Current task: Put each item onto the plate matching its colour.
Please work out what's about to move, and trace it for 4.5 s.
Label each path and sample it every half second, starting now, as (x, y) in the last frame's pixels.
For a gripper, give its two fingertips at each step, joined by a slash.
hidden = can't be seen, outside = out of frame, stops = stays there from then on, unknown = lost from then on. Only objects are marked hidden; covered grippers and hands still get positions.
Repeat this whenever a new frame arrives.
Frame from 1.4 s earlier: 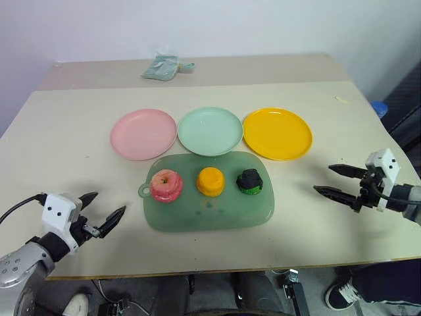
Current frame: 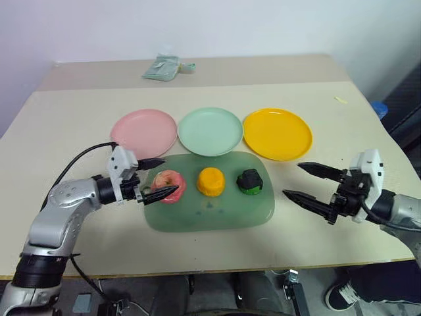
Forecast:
pink apple-like item: (166, 186) (159, 168) (149, 145) (139, 123) (135, 128) stops
yellow cake-shaped item: (210, 182) (210, 182) (210, 182) (210, 182) (227, 165) (247, 143) (267, 122) (285, 139) stops
green and black item: (250, 182) (250, 182) (250, 182) (250, 182) (250, 182) (250, 182) (250, 182) (250, 182) (234, 151) (214, 135)
pink plate: (143, 134) (142, 130) (140, 125) (138, 120) stops
left gripper: (165, 161)/(179, 186) (160, 147)/(175, 166) (144, 128)/(163, 135) (128, 109)/(151, 105) (134, 118)/(157, 130) (150, 153)/(169, 173) (166, 188)/(181, 216) (160, 197)/(174, 226) (155, 195)/(170, 223) (133, 177)/(153, 199)
right gripper: (297, 165)/(282, 191) (286, 161)/(270, 188) (280, 158)/(263, 184) (274, 154)/(255, 180) (274, 139)/(253, 160) (274, 128)/(253, 144) (274, 117)/(252, 127) (260, 154)/(244, 175) (239, 140)/(221, 155) (219, 124)/(199, 135)

